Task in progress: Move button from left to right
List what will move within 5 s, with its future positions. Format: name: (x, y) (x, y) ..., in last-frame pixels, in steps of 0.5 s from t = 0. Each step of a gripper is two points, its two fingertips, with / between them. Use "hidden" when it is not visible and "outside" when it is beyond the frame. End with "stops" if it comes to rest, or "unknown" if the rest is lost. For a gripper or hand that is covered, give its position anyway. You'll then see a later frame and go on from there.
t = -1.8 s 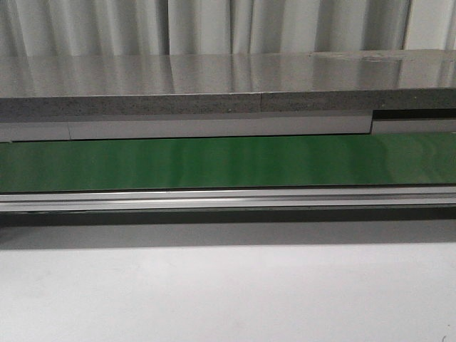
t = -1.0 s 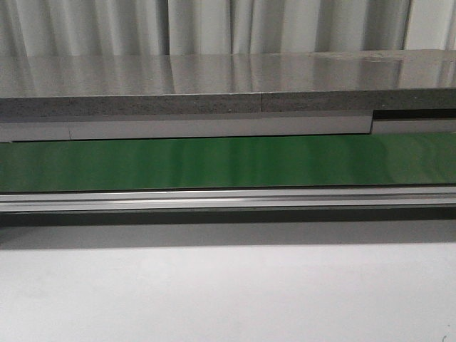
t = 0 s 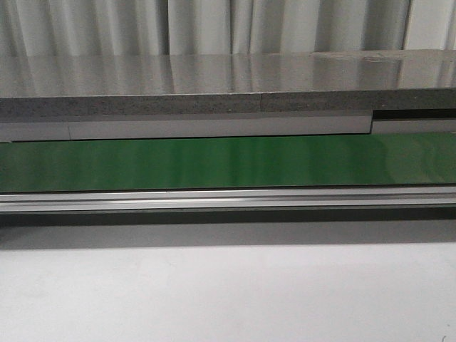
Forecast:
black push button with yellow cap: hidden hidden hidden (3, 156) (21, 159) (52, 159) (84, 158) (117, 158) (147, 158) (176, 157) (206, 156)

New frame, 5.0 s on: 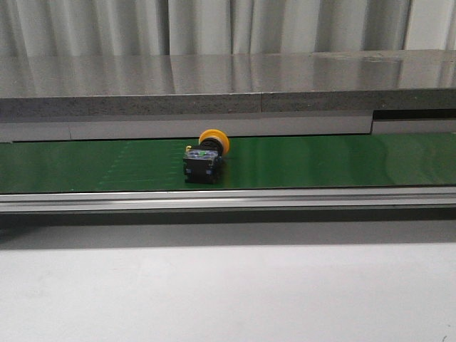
black push button with yellow cap: (206, 156) (235, 155) (264, 155) (295, 154) (322, 153) (347, 154) (358, 158) hidden hidden hidden hidden
robot's right gripper: outside outside outside (363, 106)/(421, 113) (318, 125)/(367, 130) (315, 147)/(364, 151) (328, 165)/(360, 167) (416, 89)/(449, 85) outside outside outside

